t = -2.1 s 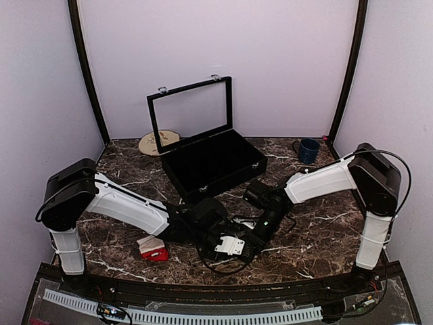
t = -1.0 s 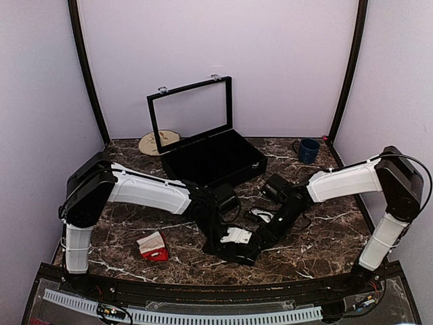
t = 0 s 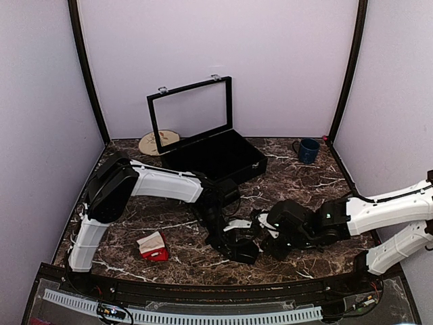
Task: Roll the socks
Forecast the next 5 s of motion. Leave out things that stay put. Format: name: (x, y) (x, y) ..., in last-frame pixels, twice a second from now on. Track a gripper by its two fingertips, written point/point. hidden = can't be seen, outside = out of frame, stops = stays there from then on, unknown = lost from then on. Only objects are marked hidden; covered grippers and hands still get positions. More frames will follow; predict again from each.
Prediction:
robot's left gripper: (234, 259)/(234, 260) (234, 258)/(234, 259) (233, 258)/(232, 259) (230, 259)/(230, 260) (228, 257)/(227, 258) (225, 252)/(225, 257) (226, 243)/(227, 250) (225, 235)/(228, 242) (224, 229)/(227, 236) (219, 223)/(224, 230) (218, 229)/(223, 241)
robot's right gripper: (261, 248)/(269, 240) (247, 265)/(253, 254) (244, 265)/(249, 254) (240, 265)/(244, 256) (239, 260)/(239, 260) (236, 260)/(237, 259) (236, 259)/(237, 258) (239, 254)/(239, 253) (239, 253)/(240, 253) (242, 253)/(243, 252) (244, 253)/(245, 252)

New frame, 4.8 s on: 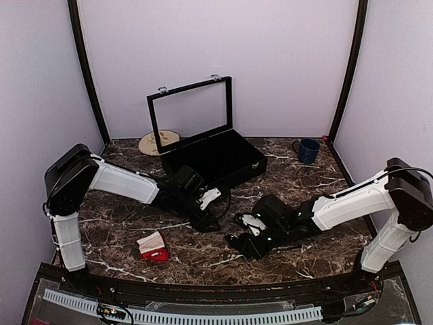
robot's left gripper: (213, 221)/(219, 229) (221, 238)/(224, 252) (229, 238)/(229, 254) (235, 245)/(231, 260) (240, 245)/(237, 257) (239, 250)/(237, 256) (240, 251)/(239, 254) (239, 253)/(238, 255) stops
robot's right gripper: (243, 252)/(244, 252) (244, 254)/(244, 254) (245, 256)/(246, 256) (246, 256)/(246, 256) (246, 258)/(246, 258) (247, 257)/(247, 257) (246, 256)/(249, 256) (245, 248)/(252, 248) (253, 234)/(262, 232) (275, 228)/(285, 225) (267, 238)/(277, 232)

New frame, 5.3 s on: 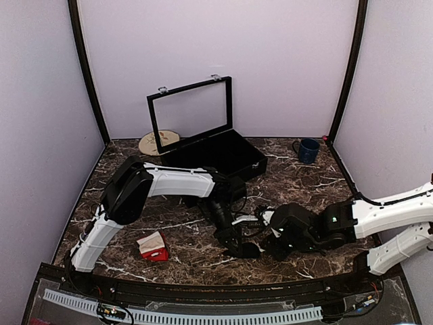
robot's left gripper: (239, 255)/(239, 256) (239, 255)/(239, 256) (239, 255)/(239, 256) (238, 255)/(238, 256) (238, 252)/(238, 254) (233, 244)/(234, 248) (229, 239)/(231, 244) (220, 231)/(223, 237) (210, 220)/(214, 227) (217, 225)/(219, 237) (222, 233)/(221, 246)
robot's right gripper: (261, 246)/(271, 238) (250, 261)/(258, 250) (249, 263)/(255, 251) (250, 258)/(251, 255) (249, 257)/(249, 256) (244, 257)/(245, 256) (242, 255)/(243, 254) (242, 254)/(243, 254) (242, 255)/(243, 254) (240, 255)/(241, 255) (240, 257)/(240, 257)

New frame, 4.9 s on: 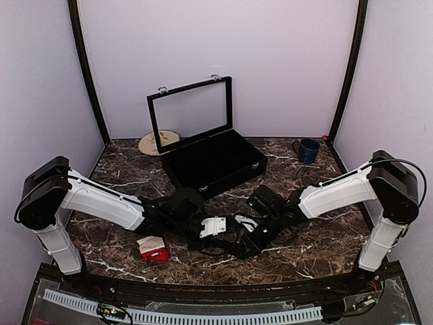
black sock: (236, 248) (235, 251) (235, 253) (235, 253) (236, 255) (237, 256) (236, 258) stops
robot's left gripper: (221, 232)/(221, 245) (225, 241)/(222, 255) (229, 245)/(225, 258) (232, 242)/(228, 255) (235, 246)/(231, 256) (237, 250)/(234, 259) (239, 262)/(237, 266) (239, 265)/(238, 267) (232, 265)/(231, 267) stops
robot's right gripper: (239, 258)/(240, 257) (241, 258)/(242, 258) (243, 259)/(243, 259) (243, 260)/(243, 260) (244, 261)/(244, 260) (246, 261)/(246, 261) (249, 261)/(251, 261) (249, 259)/(254, 258) (257, 250)/(263, 249) (269, 240)/(276, 237) (260, 249)/(267, 242)

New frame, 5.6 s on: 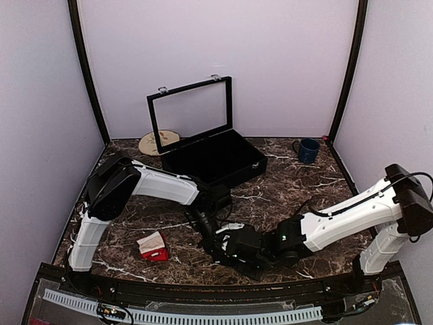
black sock: (233, 259) (231, 258) (230, 257) (230, 256) (234, 252) (247, 250) (254, 249) hidden hidden hidden hidden
robot's left gripper: (227, 264)/(226, 265) (224, 264)/(223, 266) (222, 262)/(221, 264) (222, 259)/(221, 262) (222, 250)/(222, 255) (218, 237)/(219, 242) (210, 219)/(213, 224) (199, 180)/(205, 185) (180, 179)/(189, 183) (173, 169)/(182, 172) (172, 166)/(181, 170)
robot's right gripper: (238, 268)/(245, 255) (233, 269)/(238, 254) (229, 263)/(230, 261) (229, 263)/(230, 261) (236, 257)/(237, 255) (253, 252)/(254, 250) (258, 244)/(260, 242) (234, 175)/(236, 173) (210, 162)/(211, 161) (217, 176)/(218, 175) (217, 177)/(218, 176)

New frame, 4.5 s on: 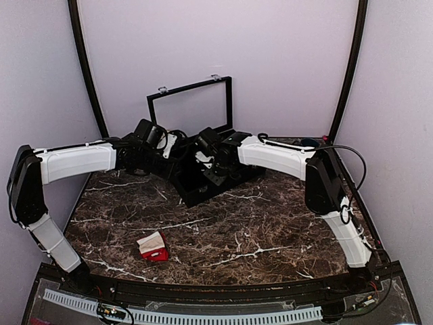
robot's left gripper: (173, 168)/(182, 172) (172, 166)/(181, 170) (174, 155)/(185, 158) (178, 143)/(190, 147) (176, 142)/(187, 145) stops
robot's right gripper: (217, 177)/(218, 175) (217, 178)/(218, 176) (217, 180)/(218, 179) (217, 181)/(218, 180) (218, 182)/(219, 181) (217, 184)/(220, 182) (214, 185)/(219, 181) (215, 187)/(224, 181) (216, 188)/(226, 181) (218, 186)/(228, 180) (220, 173)/(224, 171)

